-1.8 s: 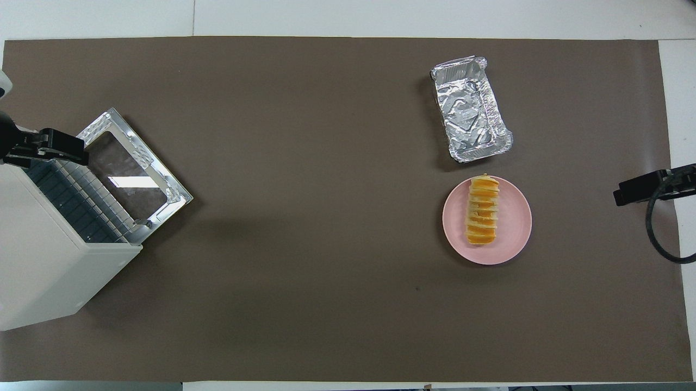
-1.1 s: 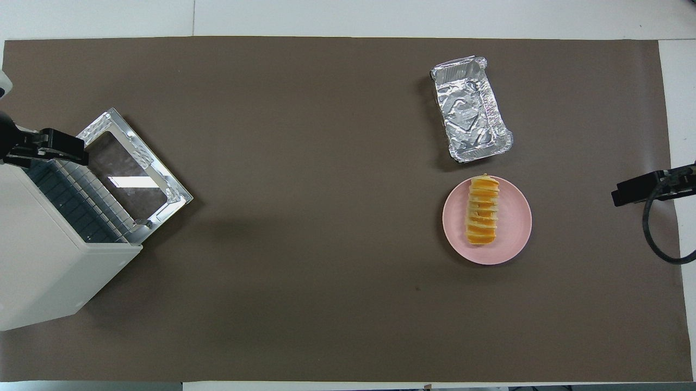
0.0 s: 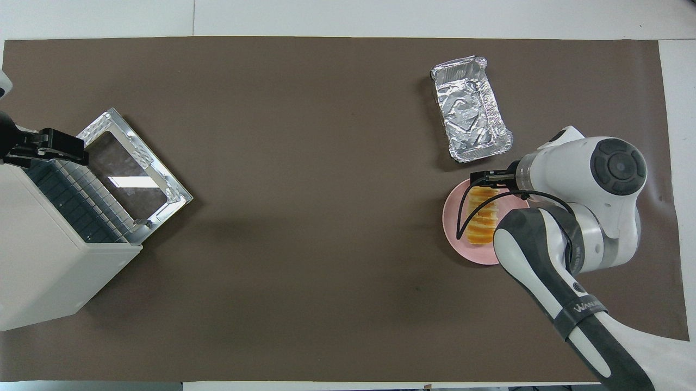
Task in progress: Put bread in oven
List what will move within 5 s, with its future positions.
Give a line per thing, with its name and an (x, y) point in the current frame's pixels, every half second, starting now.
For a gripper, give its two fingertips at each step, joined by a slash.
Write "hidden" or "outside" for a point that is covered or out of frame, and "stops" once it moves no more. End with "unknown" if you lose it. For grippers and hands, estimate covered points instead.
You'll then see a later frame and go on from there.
ridged yellow bread: (483, 211) (483, 211) (481, 211) (480, 210) (492, 191) (508, 150) (496, 109) (468, 113) (463, 122) stops
robot's right gripper: (519, 180)/(479, 180) (501, 194)/(463, 196) (496, 202)/(463, 203) (484, 202)/(477, 202) (492, 192)/(487, 192) (521, 141)/(517, 143) (494, 100)/(490, 101) (470, 105)/(466, 107) (464, 113)/(459, 117) (484, 105)/(457, 125) (523, 93)/(490, 111)

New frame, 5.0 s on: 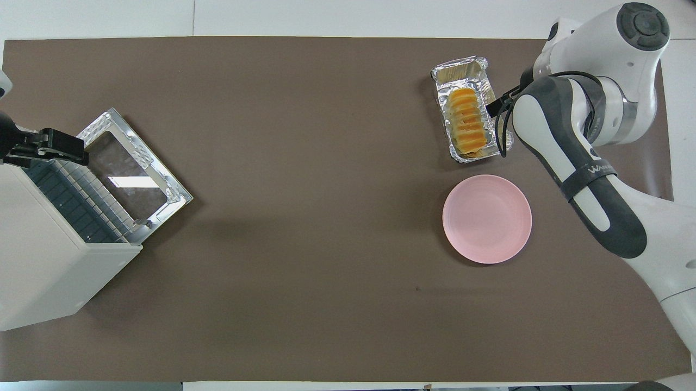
ridged yellow bread: (468, 122) (468, 122) (468, 122) (467, 123) (464, 128) (432, 124) (344, 134) (299, 176) (302, 182) stops
aluminium foil tray: (471, 110) (471, 110) (471, 110) (470, 111) (464, 115) (434, 110) (343, 120) (297, 164) (300, 170) stops
robot's right gripper: (525, 92)/(492, 110) (522, 92)/(489, 109) (512, 97)/(483, 110) (495, 105)/(492, 107) (492, 109)/(492, 109) (463, 103)/(462, 103) (376, 127)/(375, 126) (326, 168)/(325, 168) (333, 171)/(326, 170) (353, 171)/(318, 168) (424, 145)/(383, 138)

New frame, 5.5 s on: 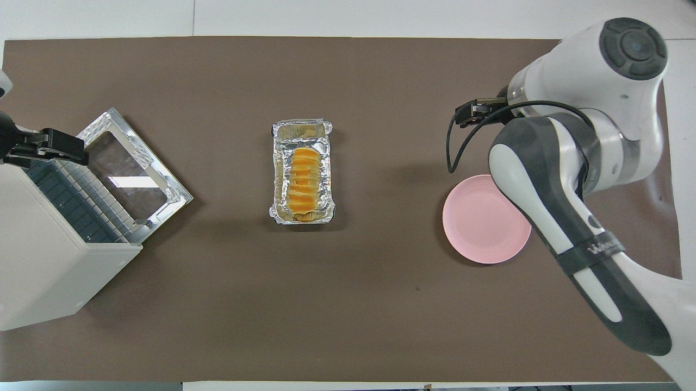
robot's left gripper: (81, 158)/(26, 161) (81, 158)/(26, 161) (81, 158)/(26, 161) (82, 158)/(26, 161) (150, 156)/(95, 154) (277, 163)/(228, 163) (348, 174)/(305, 174) (354, 168)/(316, 168) (351, 172)/(318, 173) (348, 183)/(326, 183) (337, 185)/(336, 185)
robot's right gripper: (536, 119)/(492, 122) (615, 129)/(567, 139) (670, 167)/(615, 178) outside/(653, 190) stops

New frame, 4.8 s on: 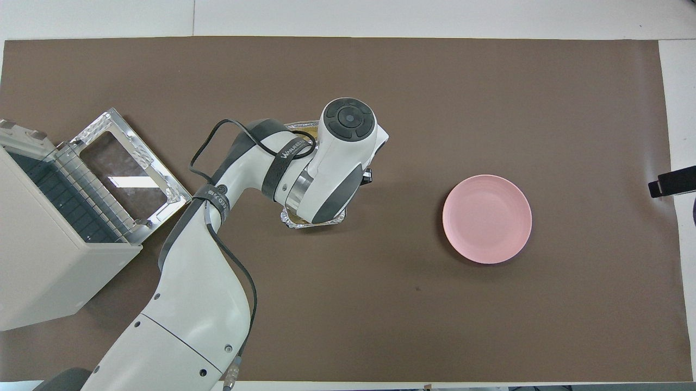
ridged yellow bread: (313, 184) (294, 175) (236, 156) (151, 144) (127, 153) (119, 178) (108, 192) (90, 196) (78, 198) (69, 200) (72, 202)
aluminium foil tray: (311, 174) (292, 164) (234, 146) (143, 136) (119, 147) (110, 172) (99, 186) (81, 187) (69, 187) (59, 188) (63, 189)
robot's left gripper: (339, 185)/(336, 186) (318, 177)/(318, 177) (257, 143)/(256, 144) (172, 127)/(171, 127) (152, 143)/(151, 143) (143, 162)/(143, 162) (134, 173)/(134, 174) (113, 177)/(112, 177) (95, 180)/(95, 180) (89, 182)/(88, 183) (98, 173)/(73, 188)

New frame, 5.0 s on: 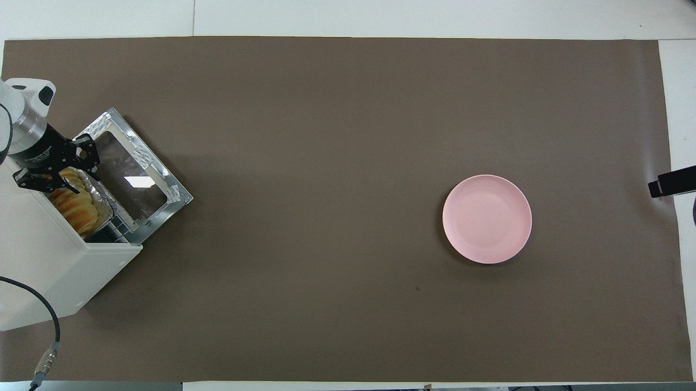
robot's left gripper: (97, 174)/(73, 188) (108, 159)/(66, 183) (125, 146)/(81, 168) (89, 119)/(40, 138) (12, 139)/outside outside outside (29, 159)/outside (64, 170)/(6, 170) (82, 185)/(26, 184) (81, 192)/(23, 189)

